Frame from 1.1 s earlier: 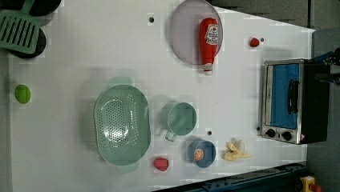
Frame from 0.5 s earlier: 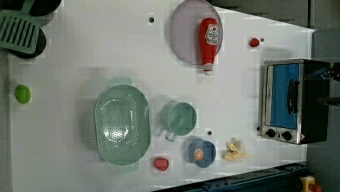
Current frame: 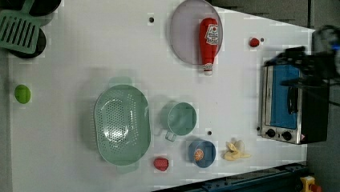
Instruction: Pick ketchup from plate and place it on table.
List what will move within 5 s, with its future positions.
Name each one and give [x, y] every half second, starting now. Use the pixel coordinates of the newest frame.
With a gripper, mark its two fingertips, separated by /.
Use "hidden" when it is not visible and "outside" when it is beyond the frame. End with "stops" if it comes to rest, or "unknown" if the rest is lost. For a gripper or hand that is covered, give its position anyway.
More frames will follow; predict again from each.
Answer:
red ketchup bottle: [209, 43] [209, 43] [209, 43] [209, 43] [209, 44] [212, 44] [236, 45] [283, 50] [271, 76] [243, 97] [223, 105]
black robot gripper: [264, 64]/[280, 83] [232, 65]/[250, 75] [216, 56]/[233, 62] [204, 51]/[219, 55] [195, 48]/[208, 50] [200, 48]/[214, 50] [224, 48]/[240, 51] [266, 51]/[287, 55] [256, 76]/[276, 82] [232, 96]/[249, 103] [221, 99]/[235, 111]

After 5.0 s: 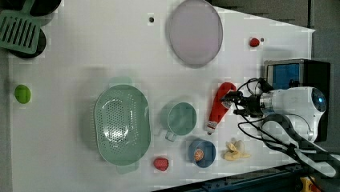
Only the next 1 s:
black robot gripper: [220, 100]/[234, 112] [240, 87]/[256, 101] [302, 63]/[313, 84]

